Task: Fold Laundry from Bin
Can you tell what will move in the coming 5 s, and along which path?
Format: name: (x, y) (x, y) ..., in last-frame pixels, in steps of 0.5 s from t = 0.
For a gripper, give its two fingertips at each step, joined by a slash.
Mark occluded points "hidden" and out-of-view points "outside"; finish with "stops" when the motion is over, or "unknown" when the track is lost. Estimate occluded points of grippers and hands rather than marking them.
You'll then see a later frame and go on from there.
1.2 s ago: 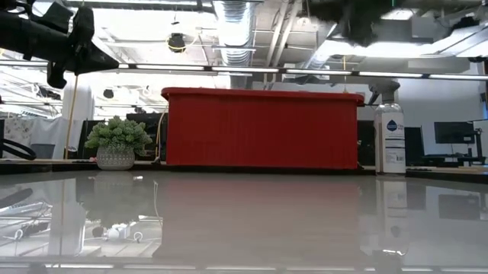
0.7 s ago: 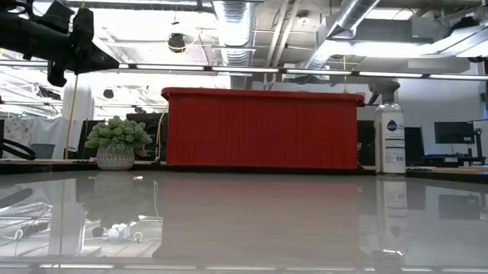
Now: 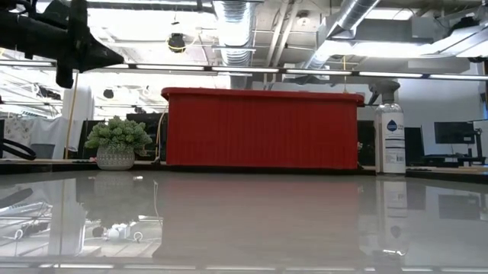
robot's left gripper: (124, 59)/(124, 59) (122, 70)/(122, 70) (118, 85)/(118, 85) (115, 94)/(115, 94) (114, 100)/(114, 100) (104, 99)/(104, 99) stops
robot's right gripper: outside outside outside outside (407, 60)/(403, 62) stops

